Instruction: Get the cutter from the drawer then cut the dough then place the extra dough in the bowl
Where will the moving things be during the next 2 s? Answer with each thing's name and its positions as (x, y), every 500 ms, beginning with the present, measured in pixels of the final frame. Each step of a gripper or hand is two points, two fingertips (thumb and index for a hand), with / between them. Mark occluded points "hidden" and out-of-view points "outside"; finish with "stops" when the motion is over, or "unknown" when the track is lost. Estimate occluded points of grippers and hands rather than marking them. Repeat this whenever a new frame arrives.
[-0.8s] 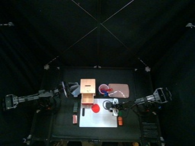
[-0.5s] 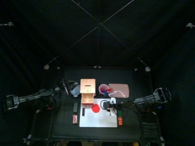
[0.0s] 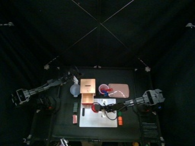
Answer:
left gripper: (83, 75)/(82, 74) (88, 72)/(87, 71) (88, 74)/(88, 72) (88, 77)/(88, 75) (88, 78)/(88, 77)
right gripper: (96, 109)/(96, 107) (93, 110)/(93, 108) (90, 110)/(90, 108) (88, 108)/(88, 106) (87, 105)/(87, 103)
hand on the left: outside (63, 145)/(67, 134) (65, 143)/(68, 133) (66, 143)/(70, 133) (67, 143)/(71, 134)

